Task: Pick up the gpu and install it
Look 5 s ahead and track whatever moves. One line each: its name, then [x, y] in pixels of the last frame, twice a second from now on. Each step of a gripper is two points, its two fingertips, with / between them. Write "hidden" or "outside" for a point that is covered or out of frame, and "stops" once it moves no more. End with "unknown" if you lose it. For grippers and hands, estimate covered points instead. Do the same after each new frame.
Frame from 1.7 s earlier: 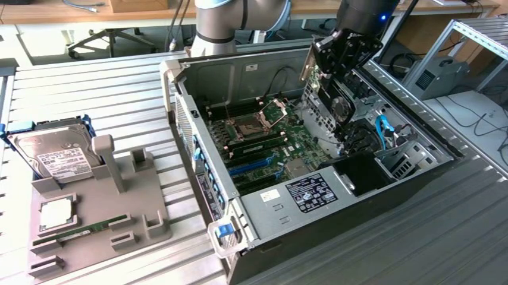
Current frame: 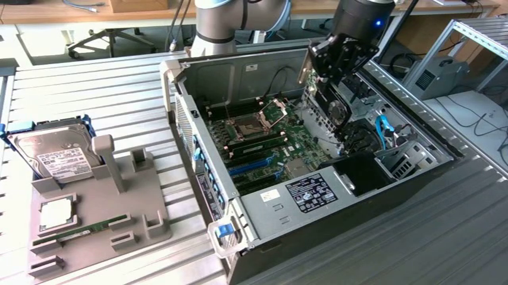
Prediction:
graphics card with black fan: [325, 94] [314, 99] [308, 101] stops
gripper: [331, 88]/[323, 89] [323, 90]/[316, 91] [313, 95]/[305, 96] stops

